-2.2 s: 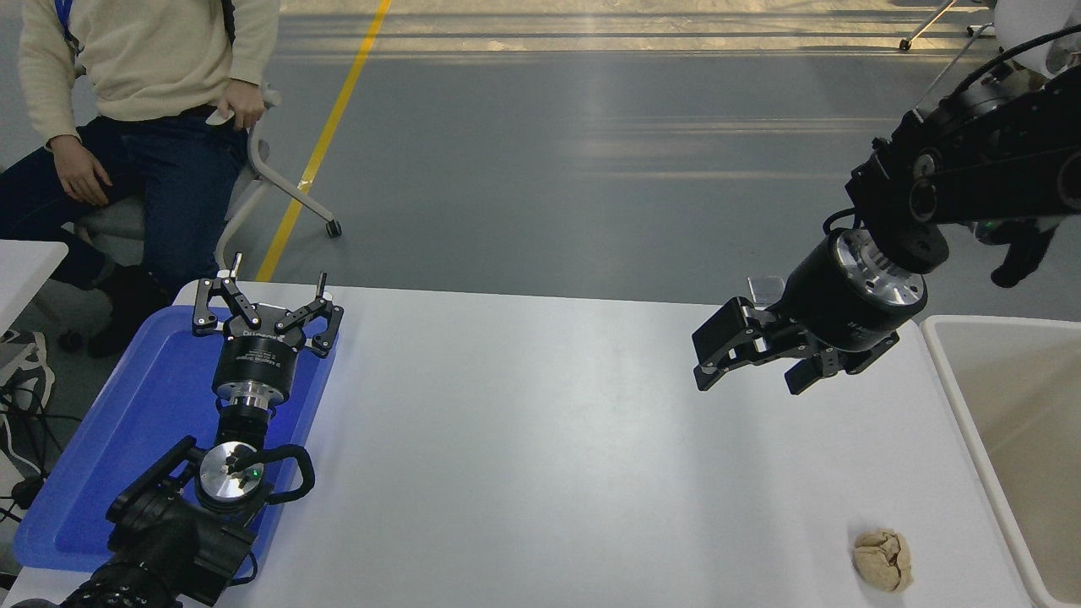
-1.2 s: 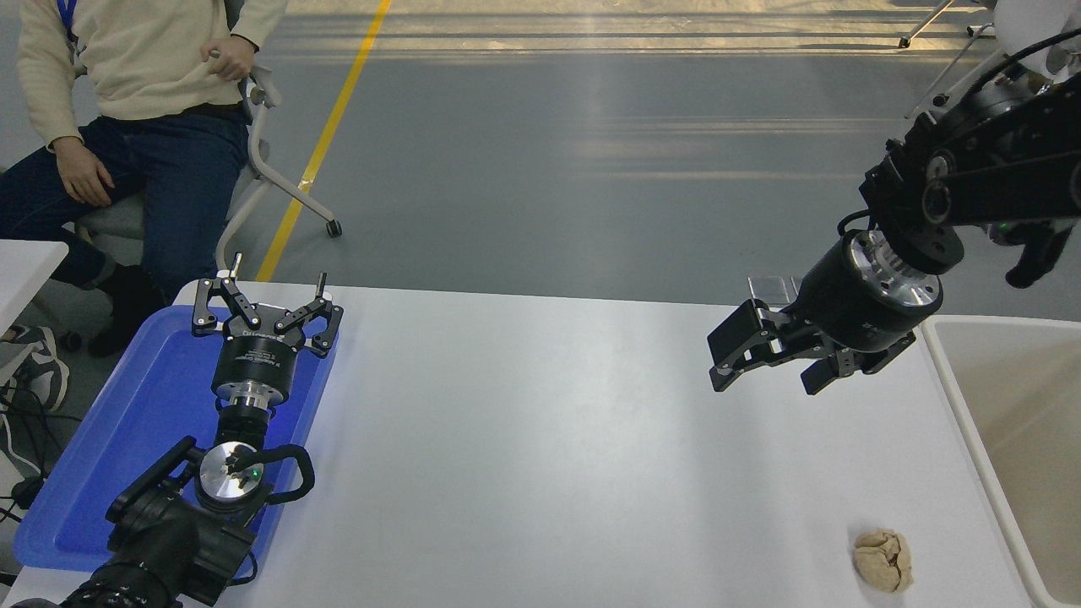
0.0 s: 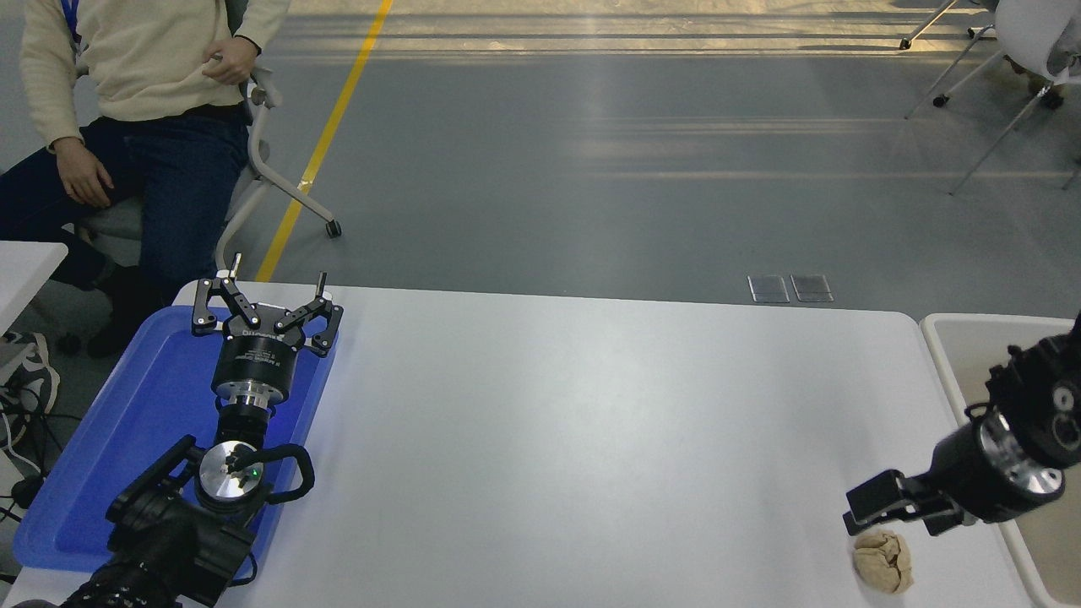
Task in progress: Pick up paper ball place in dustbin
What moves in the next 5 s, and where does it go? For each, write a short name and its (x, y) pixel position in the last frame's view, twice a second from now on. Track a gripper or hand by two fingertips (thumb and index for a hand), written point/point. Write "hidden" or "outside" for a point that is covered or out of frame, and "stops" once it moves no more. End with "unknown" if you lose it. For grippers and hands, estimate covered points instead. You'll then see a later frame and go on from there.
crumpled brown paper ball: (882, 559) (882, 559) (882, 559) (882, 559) (882, 559) (882, 561) (893, 555) (935, 504) (988, 424) (1014, 400) hidden
human hand on the left: (113, 187)/(108, 204) (103, 184)/(99, 202) (56, 165)/(62, 186) outside outside outside outside (14, 179)/(7, 203) stops
robot's right gripper: (854, 520)/(929, 521) (872, 553)/(945, 552) (879, 556)/(949, 551) (862, 556)/(930, 552) (863, 554)/(924, 549) (875, 557)/(889, 555) (892, 552)/(892, 552) (922, 493)/(922, 493) (980, 409)/(980, 409) (1008, 395)/(1008, 395) (1078, 391)/(1078, 391)

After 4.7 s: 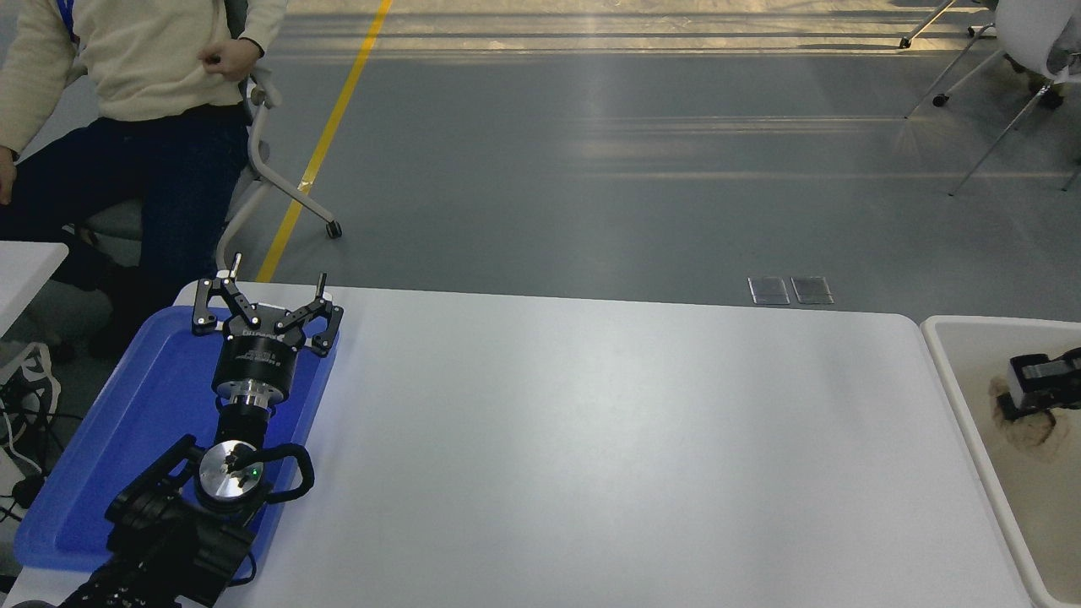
crumpled brown paper ball: (1024, 412) hidden hidden hidden hidden hidden (1042, 468) hidden hidden hidden hidden
human hand on the left: (15, 177)/(8, 203) (15, 176)/(8, 201) outside outside outside outside outside outside outside outside (27, 64)/(10, 69)
human hand on the right: (199, 56)/(206, 68) (203, 56)/(206, 71) (236, 85)/(242, 101) (263, 104)/(270, 119) (279, 115)/(286, 129) stops
robot's right gripper: (1018, 405)/(1018, 405) outside outside outside outside outside (1047, 428)/outside (1033, 385)/outside (938, 293)/(948, 352) (859, 206)/(820, 266) (802, 207)/(740, 253)

